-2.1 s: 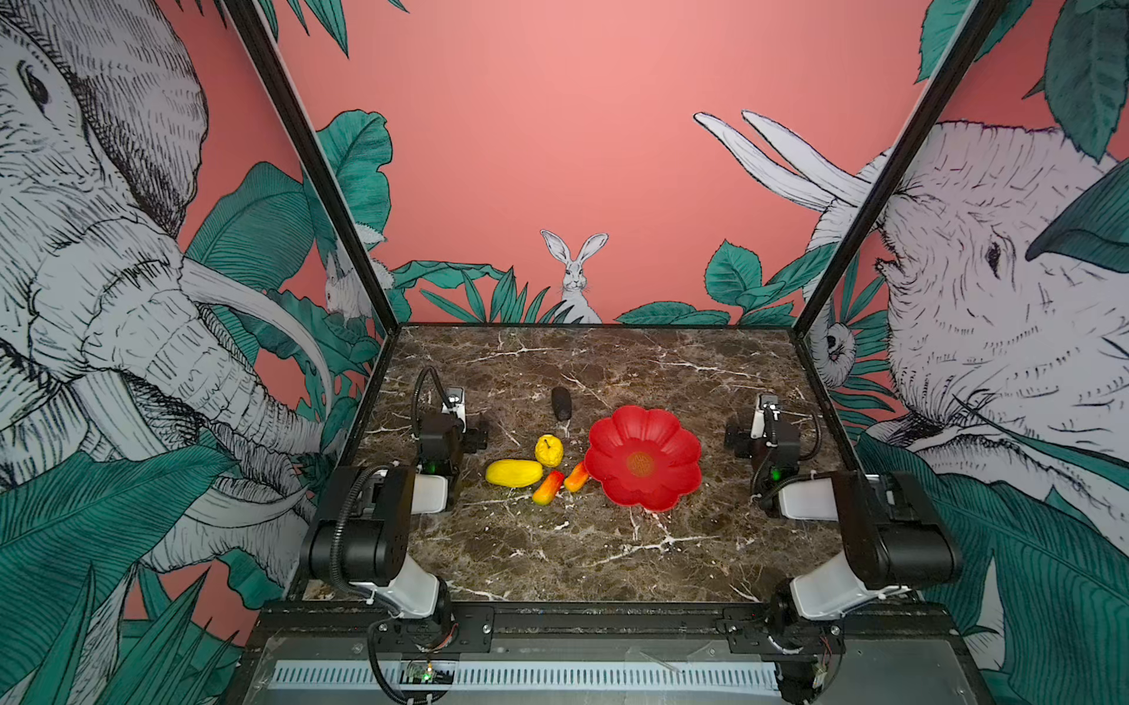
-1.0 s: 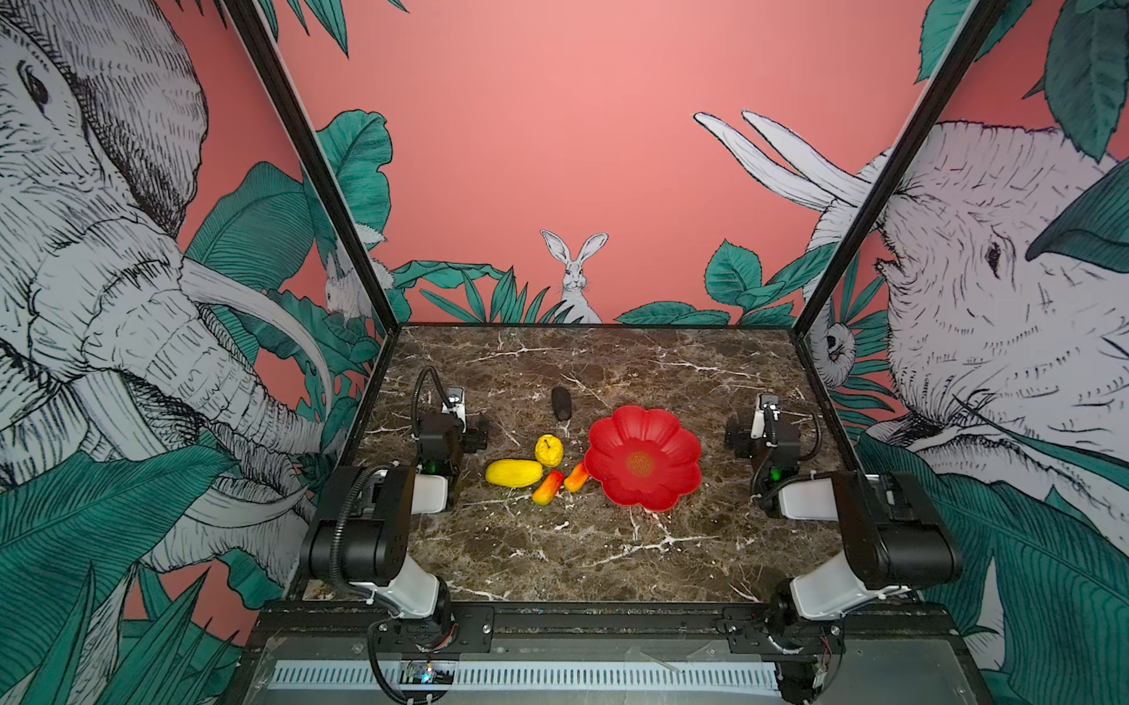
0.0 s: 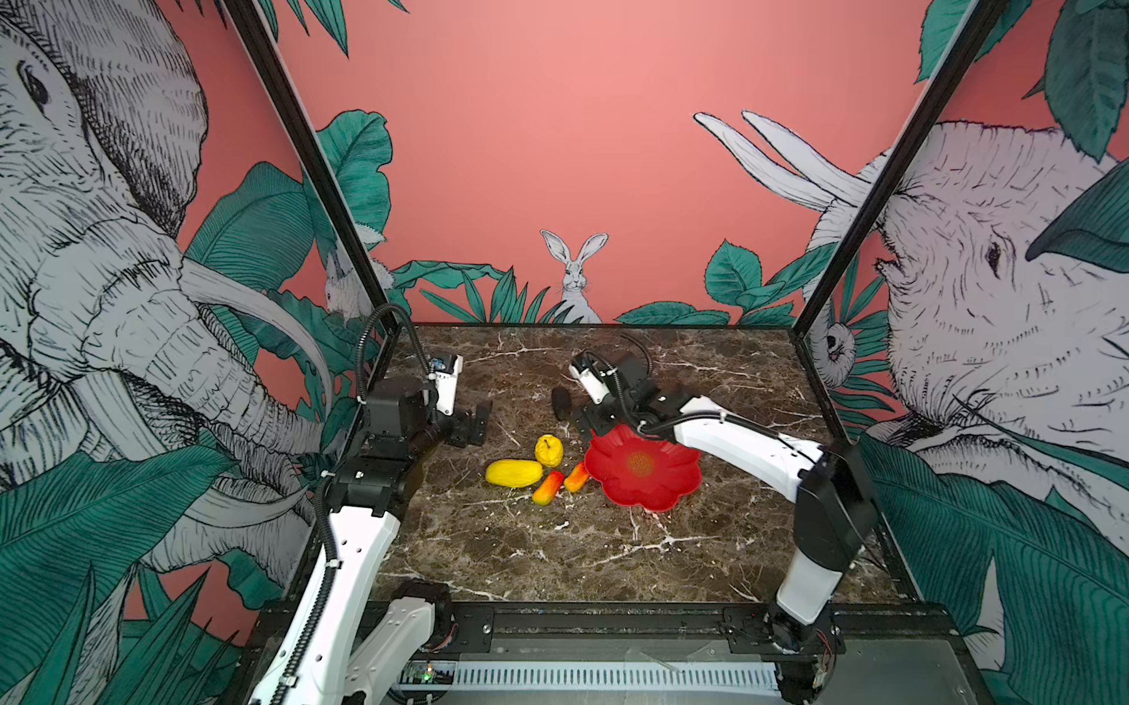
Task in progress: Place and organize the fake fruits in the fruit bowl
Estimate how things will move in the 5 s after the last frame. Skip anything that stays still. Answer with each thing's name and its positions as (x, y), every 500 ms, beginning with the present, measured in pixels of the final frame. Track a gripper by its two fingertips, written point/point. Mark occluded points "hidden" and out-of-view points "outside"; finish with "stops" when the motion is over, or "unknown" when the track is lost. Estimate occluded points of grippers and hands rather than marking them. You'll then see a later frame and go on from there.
yellow apple: (549, 451) hidden hidden (584, 419) (644, 423) hidden (637, 434) stops
dark avocado: (561, 404) hidden hidden hidden (561, 404) (561, 404) (561, 404) (561, 404) (562, 404) (585, 396) (646, 430)
right gripper: (570, 421)/(589, 409) (538, 456)/(561, 442) (549, 441)/(570, 427) (577, 429)/(597, 416) (632, 435)/(653, 423) (627, 437)/(649, 426) (601, 417)/(625, 406) (557, 394)/(582, 387) (550, 402)/(572, 397) (573, 393)/(593, 389) (635, 427)/(654, 421)

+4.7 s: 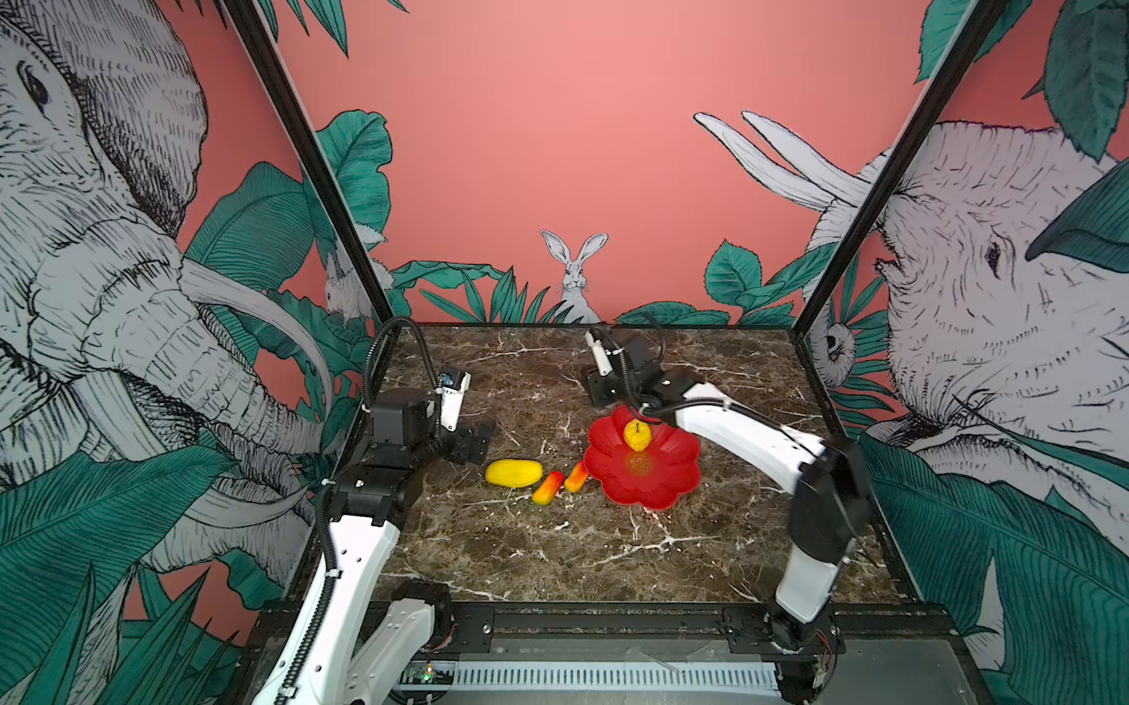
dark avocado: (600, 391) (677, 456) (668, 460) (660, 464) (660, 465) hidden hidden hidden hidden hidden hidden
long yellow fruit: (513, 472) (513, 472) (513, 472) (513, 472) (513, 472) (513, 472) (514, 470) (516, 452) (571, 445) (623, 458) (635, 467)
right gripper: (587, 388)/(607, 382) (667, 453)/(686, 448) (656, 457)/(676, 452) (647, 457)/(669, 452) (627, 448)/(652, 441) (532, 470)/(551, 452) (506, 481)/(522, 458) (514, 464)/(528, 442) (570, 458)/(585, 437) (619, 469)/(636, 450) (622, 467)/(644, 451)

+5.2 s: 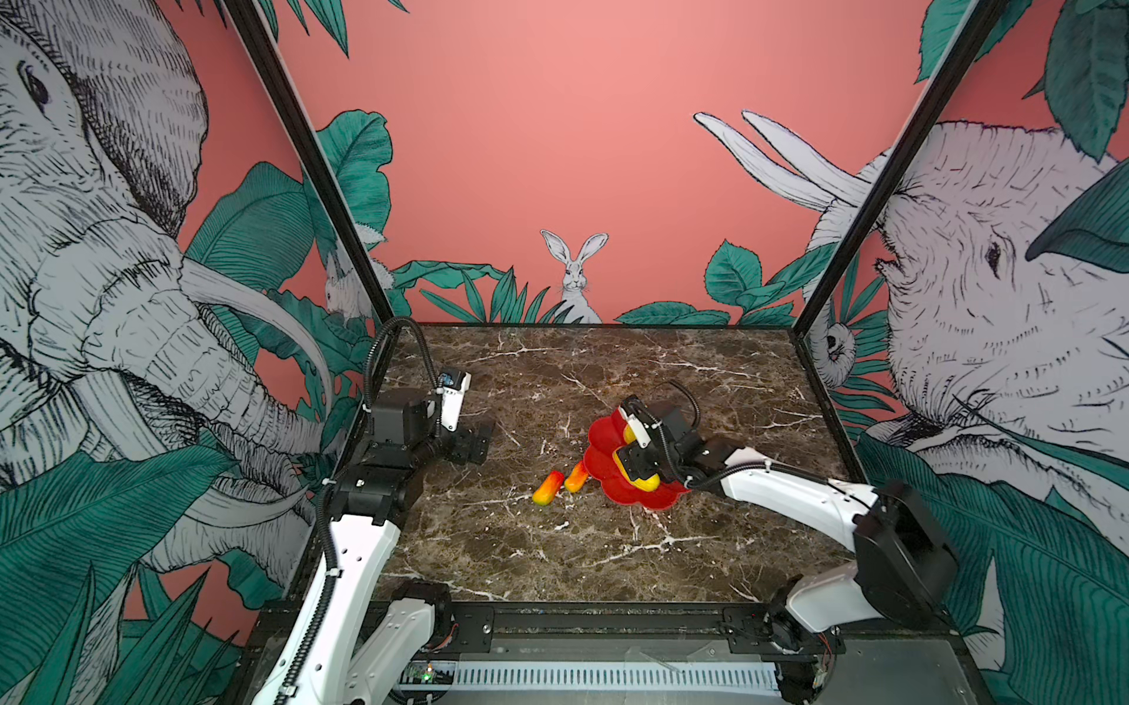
small red-orange mango: (549, 486) (549, 486) (549, 486) (549, 486) (550, 486) (560, 451) hidden hidden hidden hidden hidden
right gripper: (617, 462)/(642, 446) (582, 472)/(596, 449) (550, 497)/(557, 471) (548, 501)/(544, 477) (553, 496)/(543, 479) (569, 460)/(557, 444) (594, 464)/(583, 448) (611, 481)/(602, 462) (596, 495)/(587, 473) (580, 509)/(571, 483) (583, 504)/(570, 480)

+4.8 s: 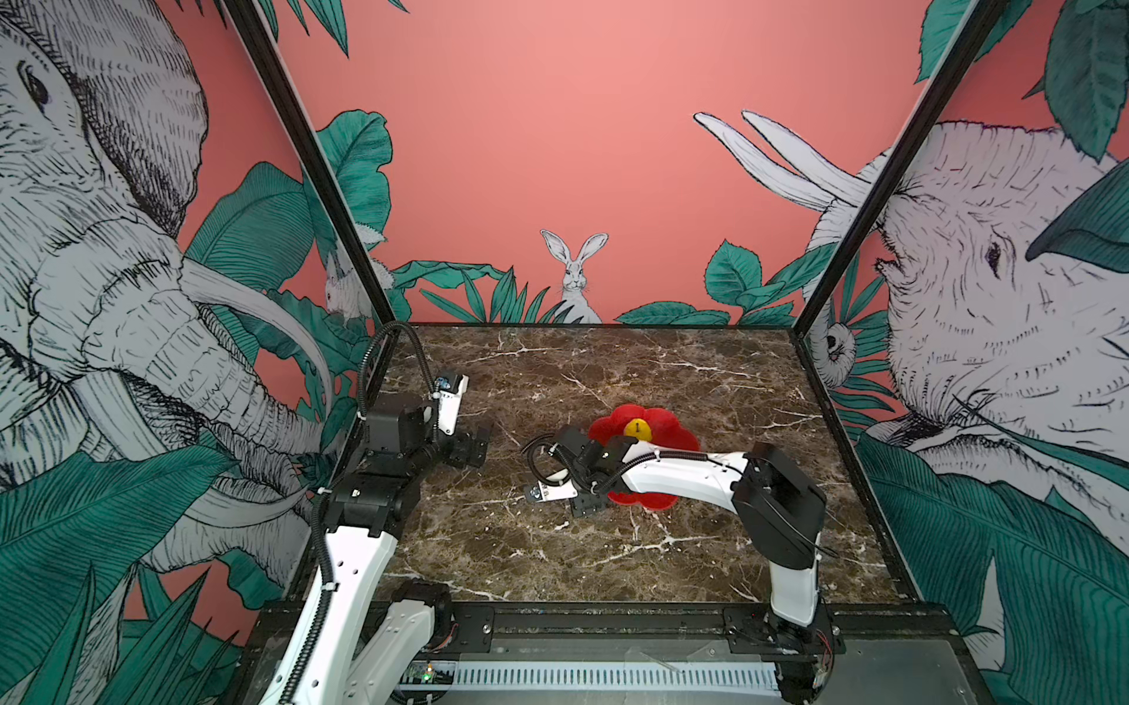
right gripper: (582, 506)/(570, 481) (585, 501)/(570, 479) (586, 499)/(570, 478) (589, 496)/(573, 475) (591, 491)/(573, 473) (589, 486)/(571, 471) (587, 485)/(571, 471) (583, 481)/(568, 467) (598, 465)/(585, 451) (616, 455)/(603, 440) (627, 454)/(616, 436)

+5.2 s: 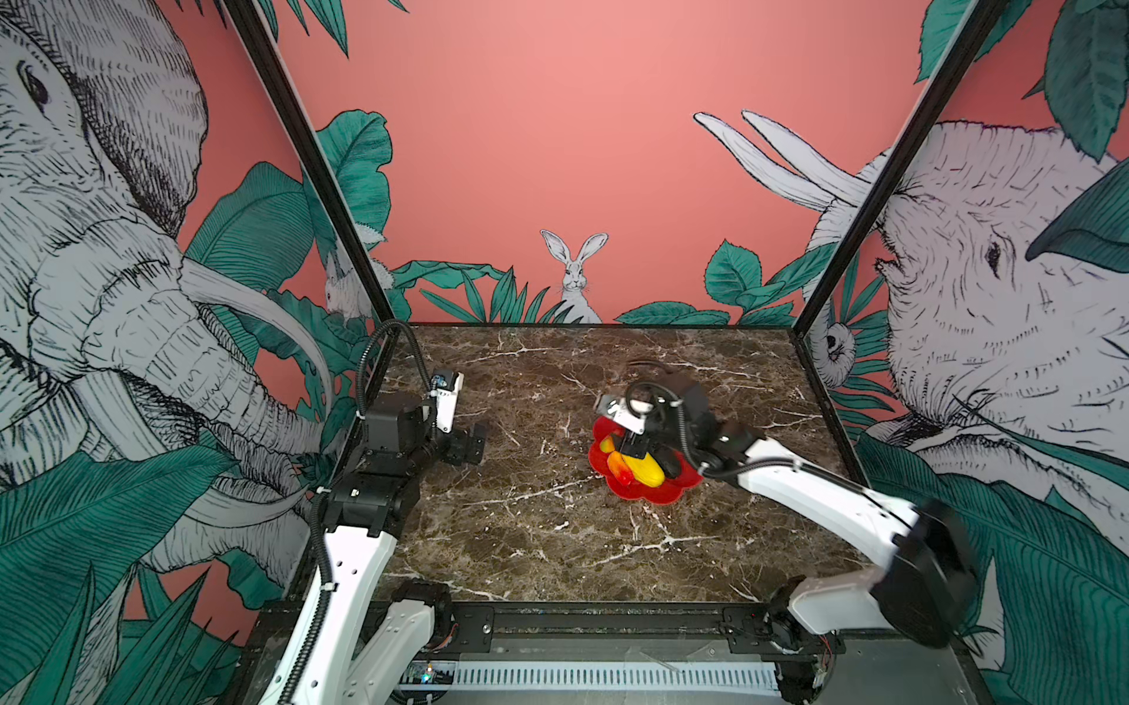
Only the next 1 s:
right gripper: (632, 453)/(623, 434) (735, 432)/(749, 432) (729, 432)/(742, 432)

